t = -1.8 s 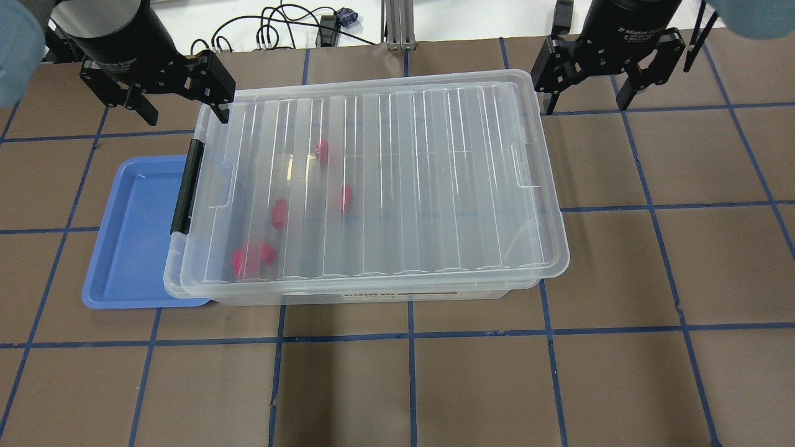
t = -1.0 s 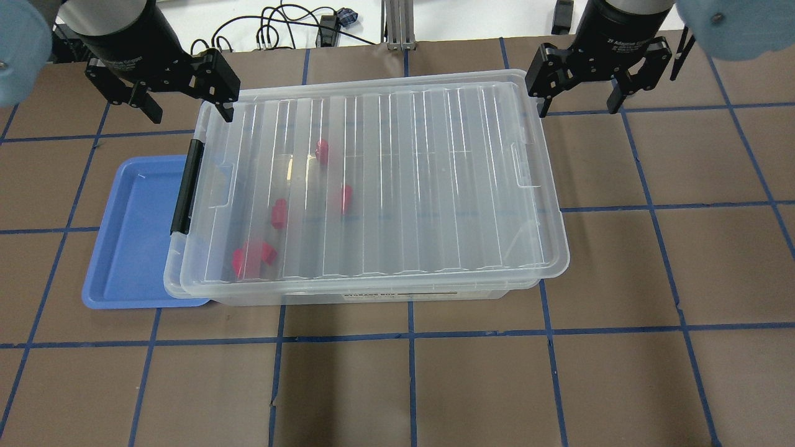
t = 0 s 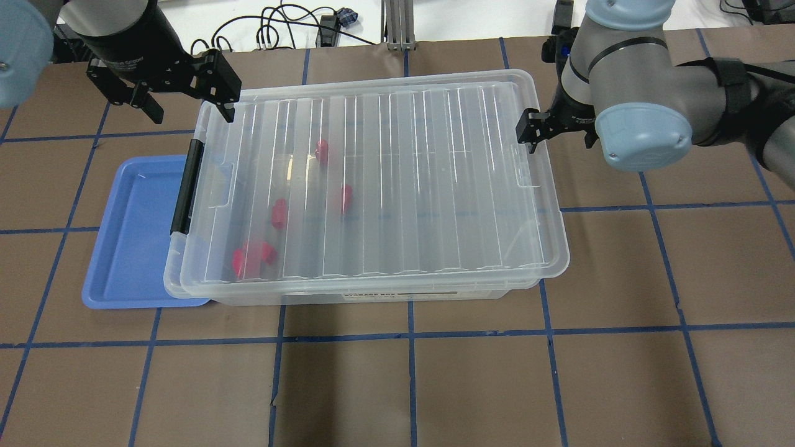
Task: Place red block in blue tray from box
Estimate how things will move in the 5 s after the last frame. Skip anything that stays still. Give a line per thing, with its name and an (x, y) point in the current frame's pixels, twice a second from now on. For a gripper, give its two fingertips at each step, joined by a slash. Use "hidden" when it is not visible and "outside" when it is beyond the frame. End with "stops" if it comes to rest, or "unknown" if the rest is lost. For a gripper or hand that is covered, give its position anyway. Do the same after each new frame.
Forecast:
clear plastic box lid: (370, 179) (413, 176) (467, 174) (485, 175) stops
robot's left gripper: (164, 119)/(229, 117) (164, 118)/(229, 116) (164, 118)/(229, 116) (164, 119)/(230, 117) (165, 119)/(230, 117) (170, 125)/(234, 123) (214, 158)/(267, 154) (231, 189)/(280, 180) (245, 199)/(290, 190) (251, 210)/(295, 201) (257, 221)/(299, 212)
robot's right gripper: (534, 146)/(586, 142) (578, 142)/(632, 134) (633, 142)/(690, 138) (648, 144)/(706, 142) (642, 121)/(703, 117) (542, 88)/(607, 82) (525, 121)/(590, 127) stops

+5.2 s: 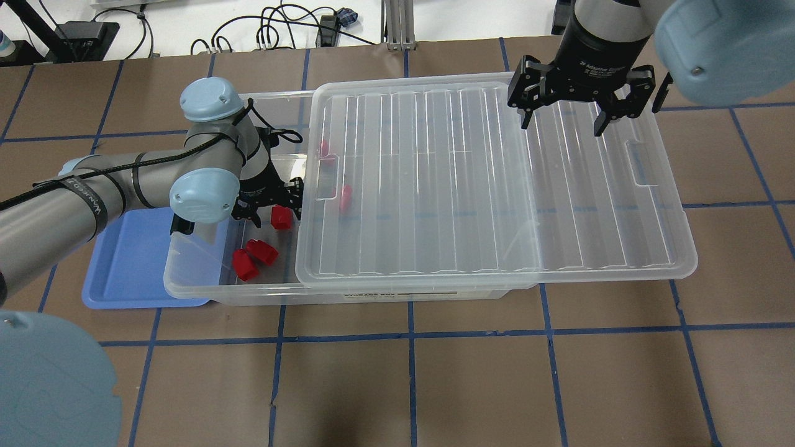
clear plastic box lid: (486, 175) (486, 175) (486, 175) (486, 175) (486, 175) (486, 175) (485, 175) (464, 175) (407, 176) (386, 178) (386, 178)
red block: (282, 214) (278, 211) (259, 165) (199, 146) (170, 163) (168, 197) (168, 220) stops
robot's left gripper: (260, 223)/(300, 215) (273, 222)/(289, 219) (259, 178)/(276, 175) (207, 140)/(227, 136) (132, 175)/(148, 173) (149, 212)/(163, 211) (126, 197)/(159, 197) (112, 114)/(166, 116) (187, 109)/(251, 110) (165, 110)/(230, 107) (172, 144)/(236, 142)
robot's right gripper: (528, 122)/(594, 130) (526, 122)/(592, 129) (529, 122)/(594, 130) (582, 111)/(648, 119) (684, 123)/(751, 130) (702, 151)/(761, 150) (684, 169)/(738, 167) (645, 166)/(698, 163) (587, 161)/(640, 157) (572, 149)/(625, 145) (573, 102)/(638, 101)

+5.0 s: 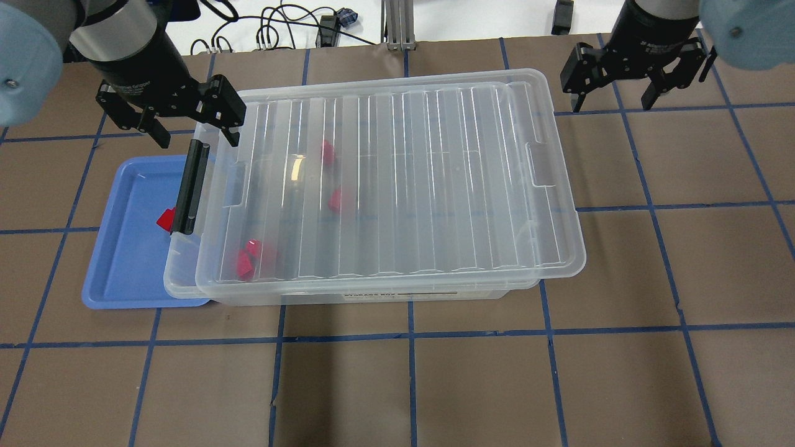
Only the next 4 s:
robot's right gripper: (576, 106)/(640, 104) (546, 109)/(613, 108) (541, 115)/(608, 114) (542, 110)/(609, 109) (542, 110)/(610, 108) (543, 111)/(610, 109) (542, 112)/(609, 110) stops

